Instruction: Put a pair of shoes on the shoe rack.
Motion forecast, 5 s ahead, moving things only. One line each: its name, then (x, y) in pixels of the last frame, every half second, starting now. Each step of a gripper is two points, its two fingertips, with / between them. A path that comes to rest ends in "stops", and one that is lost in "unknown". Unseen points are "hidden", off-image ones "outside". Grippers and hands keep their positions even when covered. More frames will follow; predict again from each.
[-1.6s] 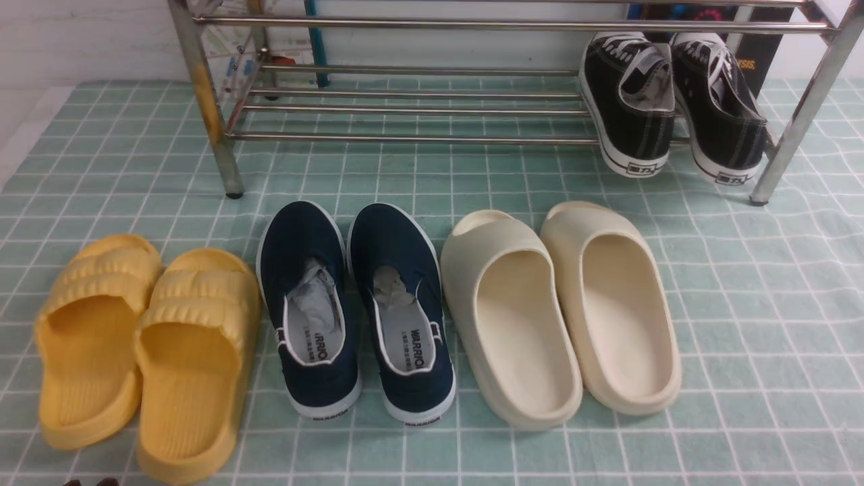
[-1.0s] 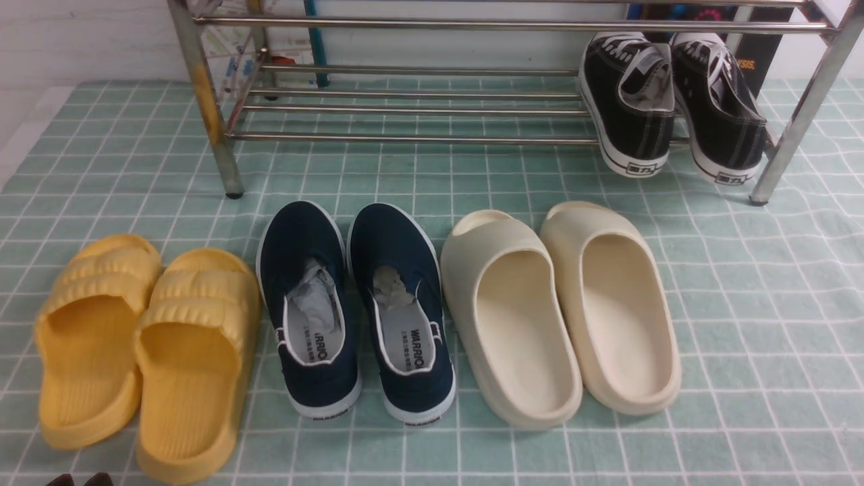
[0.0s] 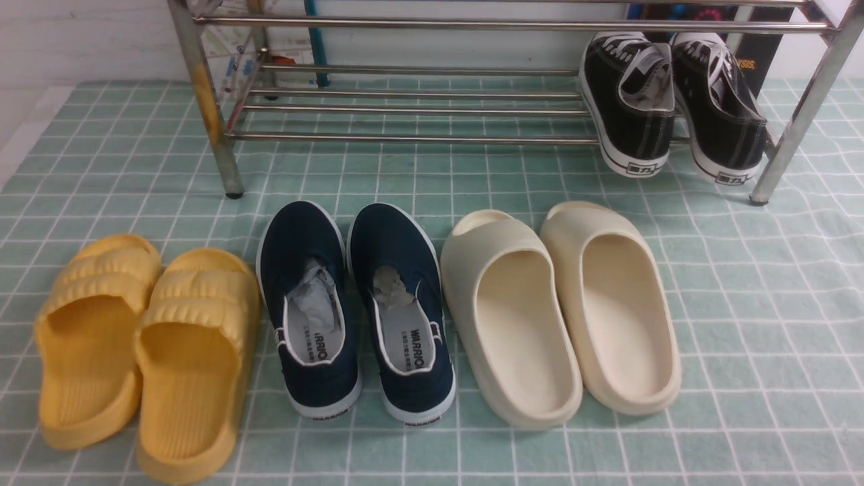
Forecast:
navy canvas shoe: (309, 309) (309, 309) (309, 309) (309, 309) (316, 281) (345, 153) (356, 124) (368, 105) stops
robot's left gripper: outside (33, 208)/(33, 208) (267, 294)/(267, 294) (274, 317)/(295, 316) (292, 336)/(294, 336) (314, 160)/(317, 160) (344, 124)/(346, 124) (335, 106)/(357, 102) (308, 63)/(353, 57) (332, 218)/(383, 209) (370, 319)/(398, 317)

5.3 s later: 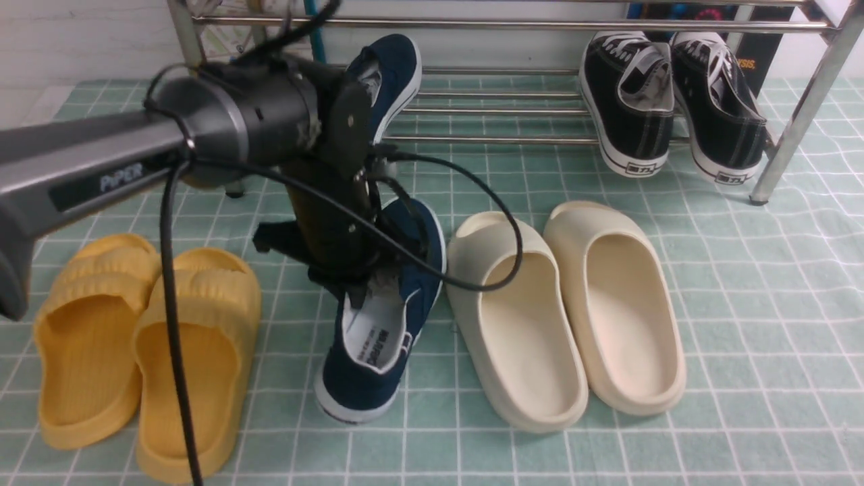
navy canvas shoe: (366, 105) (366, 105) (367, 105) (366, 105) (366, 105) (366, 105) (365, 105) (365, 105) (362, 102) (356, 99) (346, 89)
navy canvas shoe: (383, 309) (439, 141) (433, 110) (442, 90) (447, 93) stops
robot's left gripper: (371, 303)/(371, 303) (419, 142)/(419, 142) (420, 112)/(420, 112) (431, 90)/(435, 89) (430, 69)/(463, 60) (364, 73)/(364, 73) (328, 105)/(342, 103) (333, 109)/(351, 103) (339, 93)/(342, 91) (334, 93)/(337, 92) (334, 72)/(337, 72)

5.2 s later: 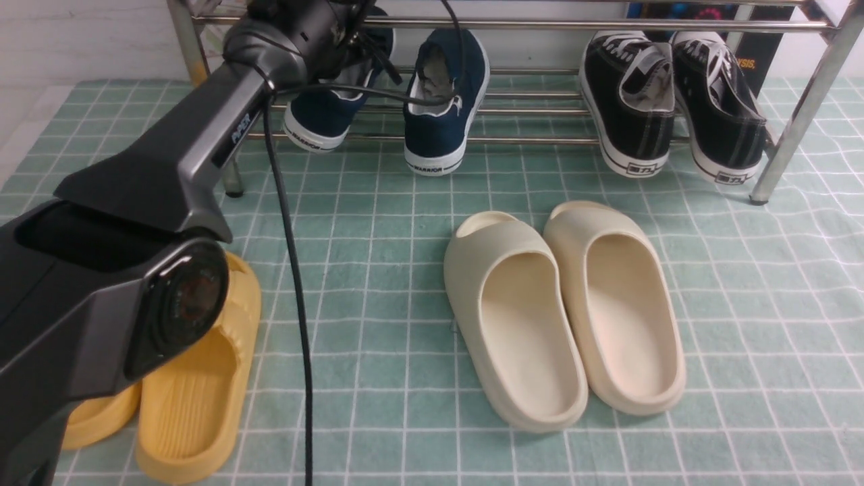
navy canvas shoe: (339, 81) (366, 94) stops
robot's left gripper: (319, 63)/(322, 62) (343, 86)/(346, 85) (343, 90)/(352, 86) (313, 108)/(348, 100) outside outside (72, 257)/(74, 257) (115, 421)/(117, 421) outside outside outside

